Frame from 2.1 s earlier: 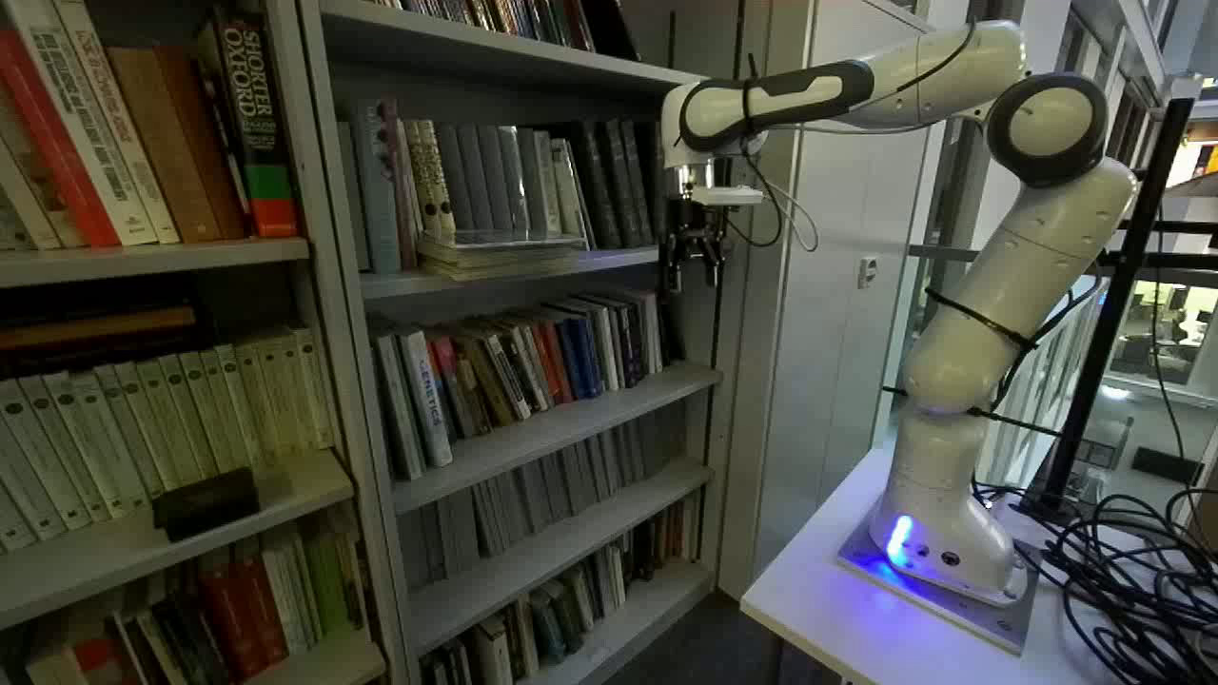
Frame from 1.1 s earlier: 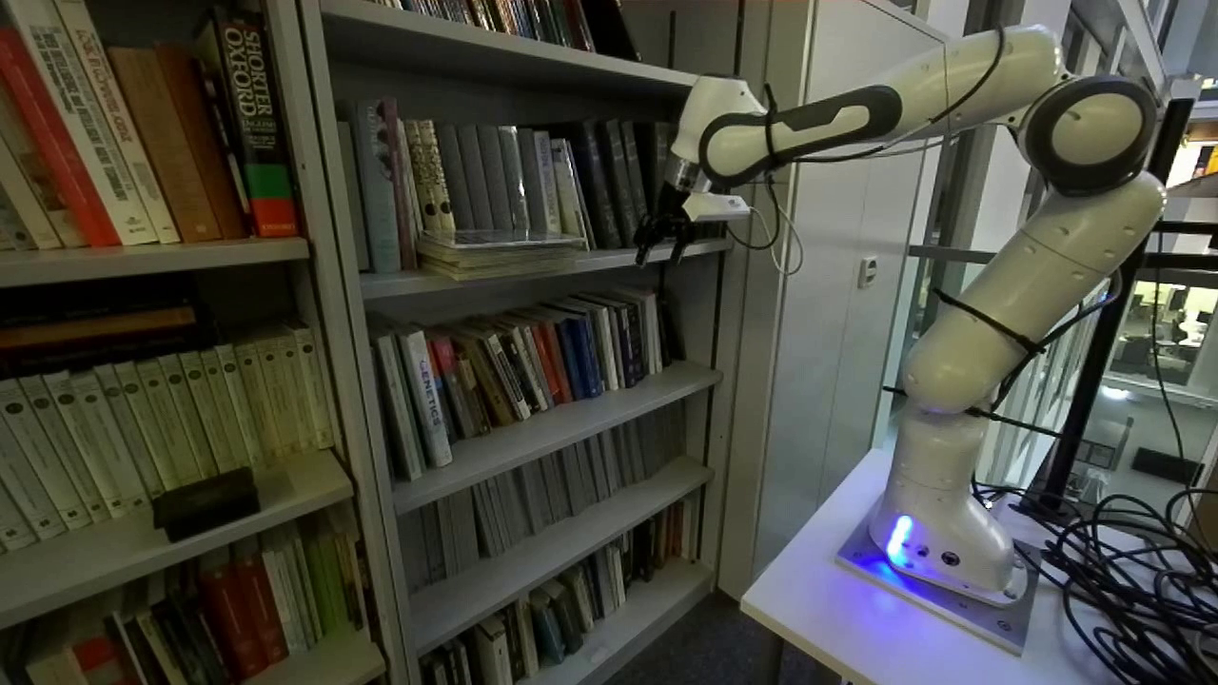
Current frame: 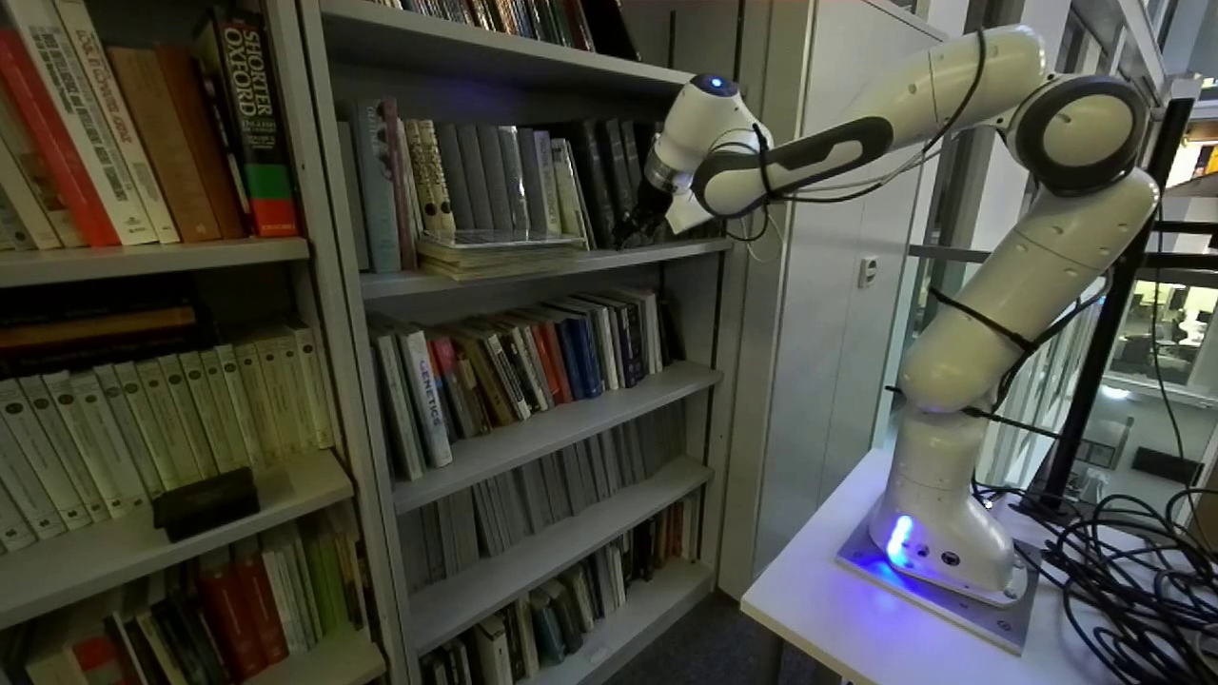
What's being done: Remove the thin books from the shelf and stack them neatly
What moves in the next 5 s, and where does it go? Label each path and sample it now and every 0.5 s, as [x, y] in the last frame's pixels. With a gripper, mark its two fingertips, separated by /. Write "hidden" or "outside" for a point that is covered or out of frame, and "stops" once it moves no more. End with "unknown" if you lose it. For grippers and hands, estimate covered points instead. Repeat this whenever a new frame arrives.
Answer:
gripper: [646, 233]/[617, 246] [630, 205]/[598, 218] [632, 198]/[598, 210] [623, 191]/[590, 205] [607, 192]/[585, 202] [596, 203]/[589, 207] [598, 204]/[585, 210] [591, 210]/[579, 215] stops

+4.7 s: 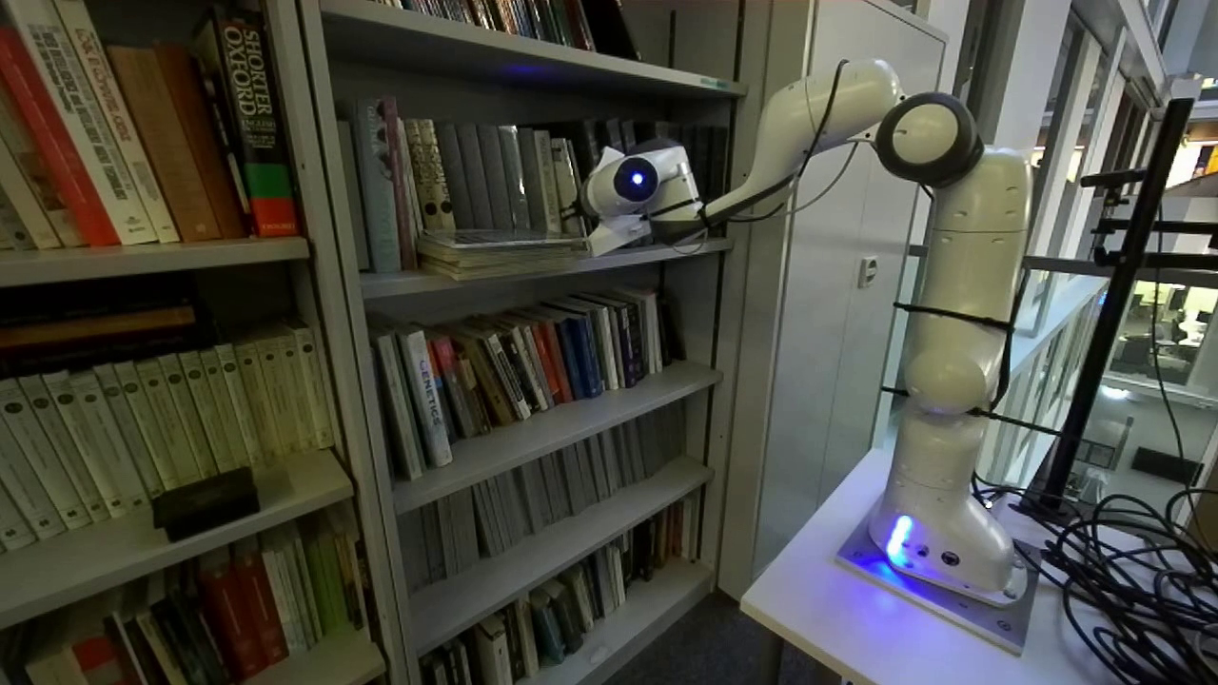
gripper: [582, 206]/[569, 211] [583, 205]/[571, 211] [578, 204]/[564, 210] [570, 204]/[565, 207] [571, 204]/[567, 206] [577, 200]/[573, 201] [596, 192]/[592, 193] [607, 188]/[588, 195] [603, 199]/[570, 211] [587, 194]/[552, 205] [580, 192]/[546, 203]

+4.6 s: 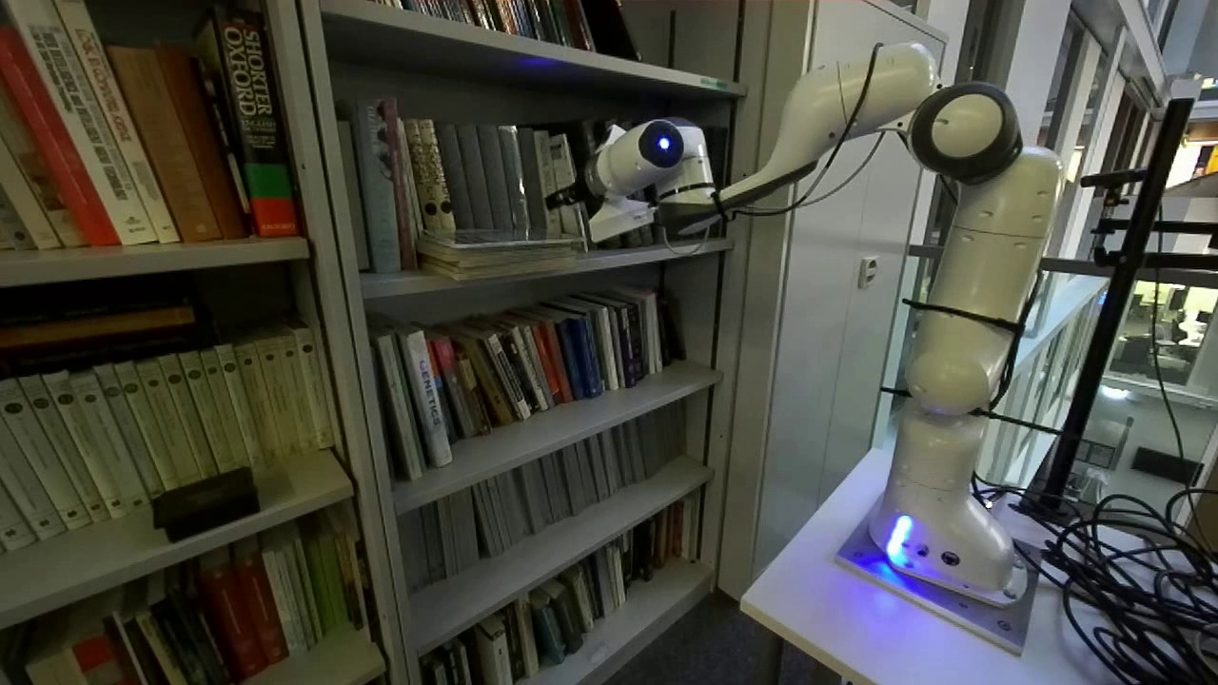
thin white booklet: [540, 183] [540, 183] [540, 183] [541, 183] [546, 183] [577, 185] [601, 169] [607, 132] [599, 106] [575, 70] [564, 75]
gripper: [584, 194]/[550, 205] [580, 191]/[546, 202] [579, 191]/[554, 199] [570, 194]/[565, 196] [571, 194]/[568, 195] [595, 193]/[592, 194] [629, 180]/[627, 181] [639, 132]/[636, 133] [638, 109]/[635, 112] [625, 75]/[623, 79] [607, 75]/[605, 79]

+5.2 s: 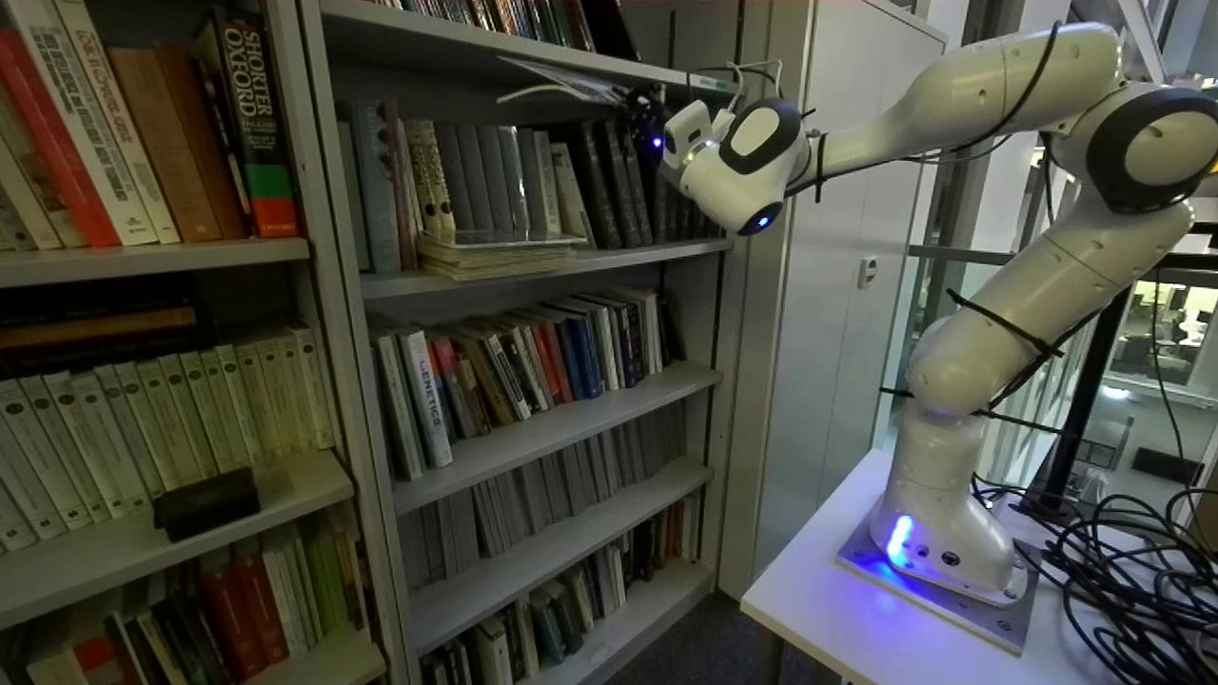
thin white booklet: [563, 86] [570, 112] [577, 139] [576, 159] [561, 173] [550, 191] [539, 208] [527, 224] [500, 216] [476, 232] [459, 229]
gripper: [609, 91]/[608, 95] [619, 126]/[618, 130] [619, 149]/[618, 153] [618, 168]/[617, 172] [601, 169]/[601, 173] [582, 182]/[582, 186] [581, 221]/[581, 225] [571, 221]/[570, 225] [548, 201]/[547, 206] [520, 222]/[520, 226] [495, 211]/[495, 215]

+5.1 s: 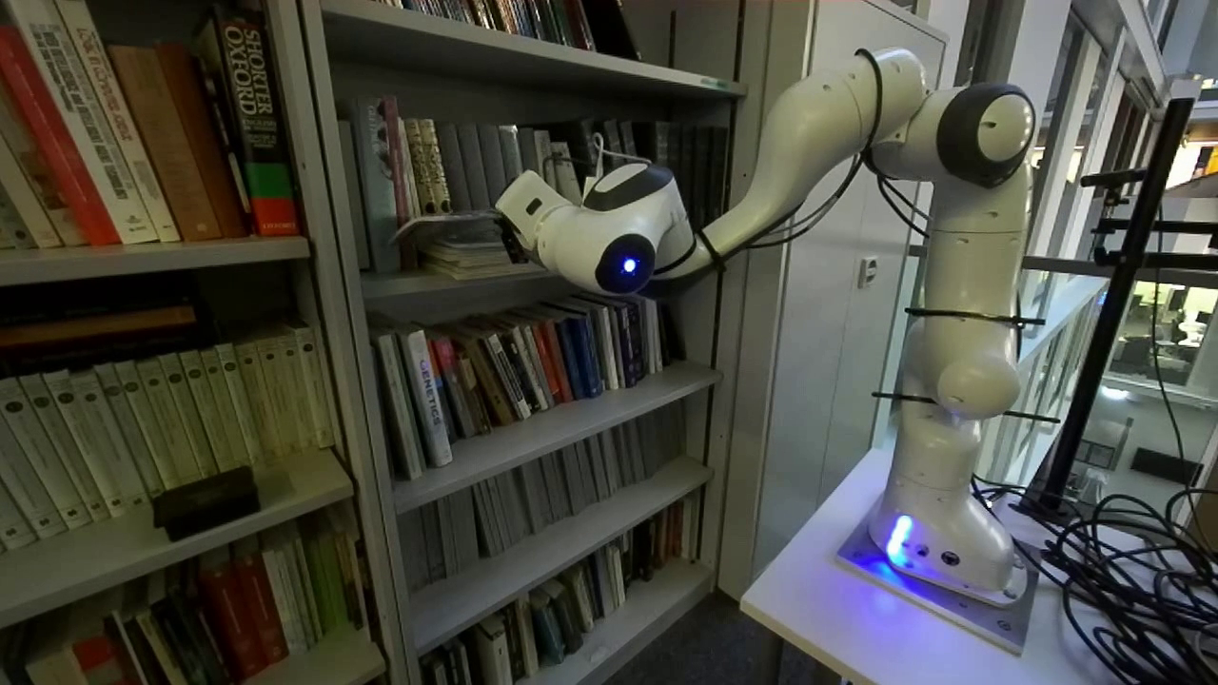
thin white booklet: [457, 228] [464, 217] [471, 206] [478, 197] [482, 209] [485, 218] [489, 226] [498, 232] [506, 240] stops
gripper: [494, 209]/[494, 213] [496, 191]/[496, 195] [513, 175]/[513, 179] [516, 174]/[516, 178] [516, 171]/[517, 187] [514, 160]/[517, 204] [518, 169]/[523, 217] [545, 157]/[549, 208] [564, 157]/[567, 208] [587, 222]/[587, 270] [606, 270]/[602, 295]

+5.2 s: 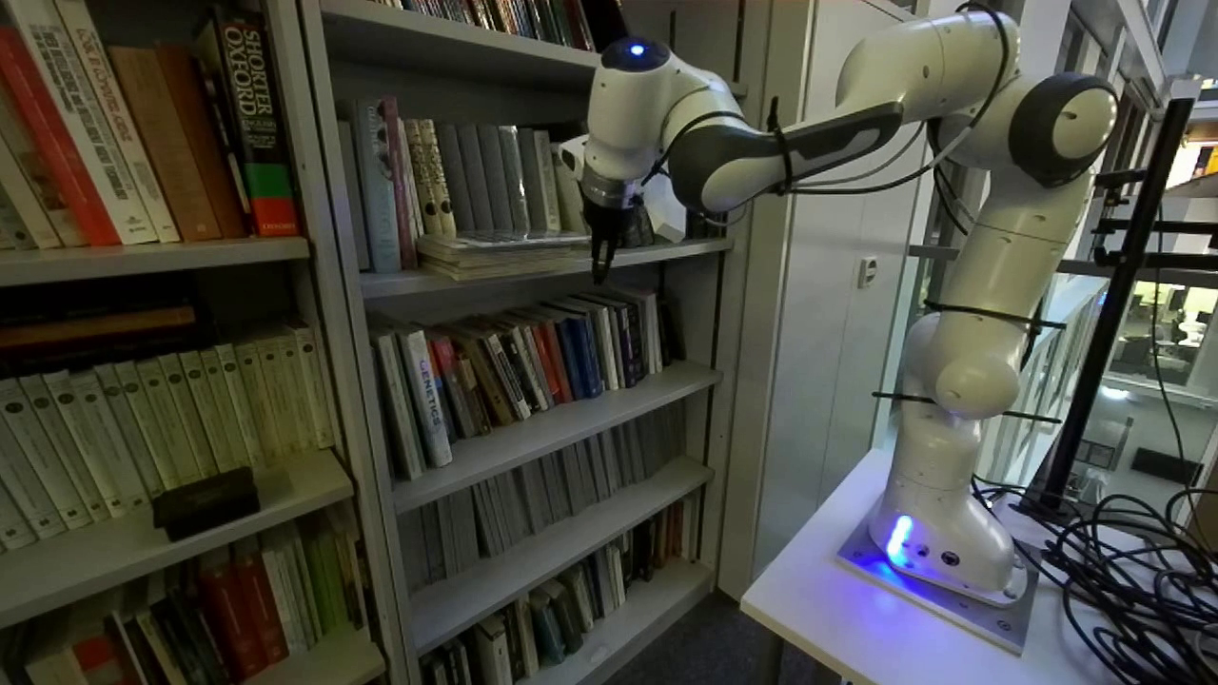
gripper: [599, 265]/[596, 282] [606, 293]/[606, 294] [617, 306]/[612, 313] [617, 298]/[609, 310] [608, 300]/[595, 317] [594, 305]/[591, 310] [566, 302]/[566, 302] [540, 280]/[539, 281] [539, 271]/[533, 276] [548, 268]/[533, 278] [543, 268]/[543, 268]

